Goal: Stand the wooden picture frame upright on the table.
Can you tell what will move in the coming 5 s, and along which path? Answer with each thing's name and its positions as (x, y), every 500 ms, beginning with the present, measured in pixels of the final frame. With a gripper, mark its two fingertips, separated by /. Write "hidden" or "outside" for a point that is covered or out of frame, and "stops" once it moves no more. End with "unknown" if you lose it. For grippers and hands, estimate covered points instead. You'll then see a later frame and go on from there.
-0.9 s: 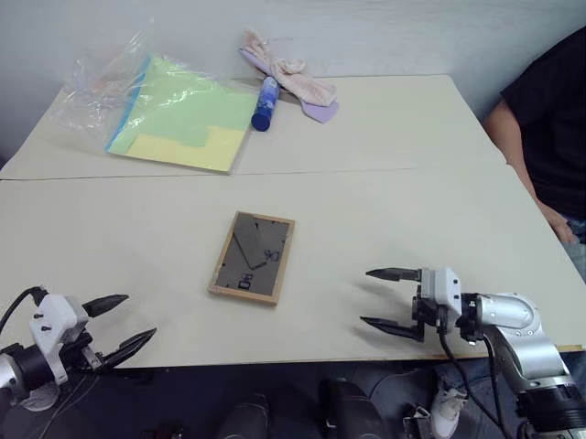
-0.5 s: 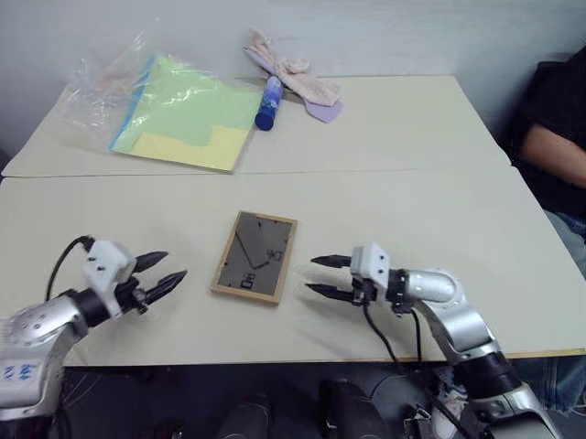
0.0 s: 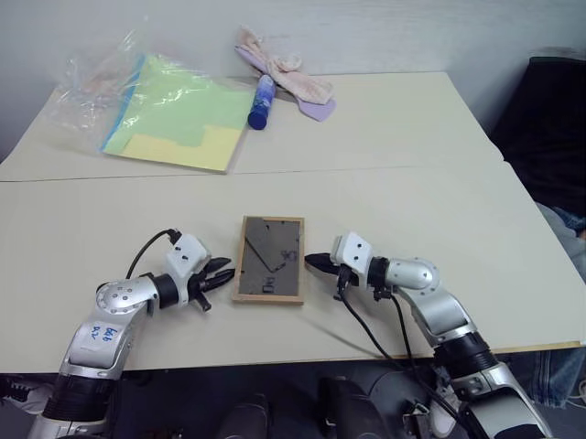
wooden picture frame: (270, 260) (278, 261) (279, 260) (281, 256) (284, 246) (286, 238) (289, 237) (280, 256) (270, 253) (291, 218) (310, 211)
left gripper: (231, 261)/(235, 271) (228, 284)/(231, 285) (249, 282)/(255, 280) (270, 279)/(276, 275) (275, 274)/(281, 271) (277, 272)/(282, 268) (278, 264)/(283, 260) (264, 268)/(268, 265) (240, 251)/(246, 245) (187, 219)/(199, 222) (203, 234)/(222, 270)
right gripper: (304, 257)/(304, 260) (325, 266)/(325, 269) (314, 277)/(314, 279) (313, 277)/(313, 280) (305, 244)/(299, 264) (298, 223)/(282, 262) (310, 221)/(306, 271) (322, 226)/(322, 274) (305, 232)/(307, 265) (317, 222)/(311, 230) (330, 222)/(321, 232)

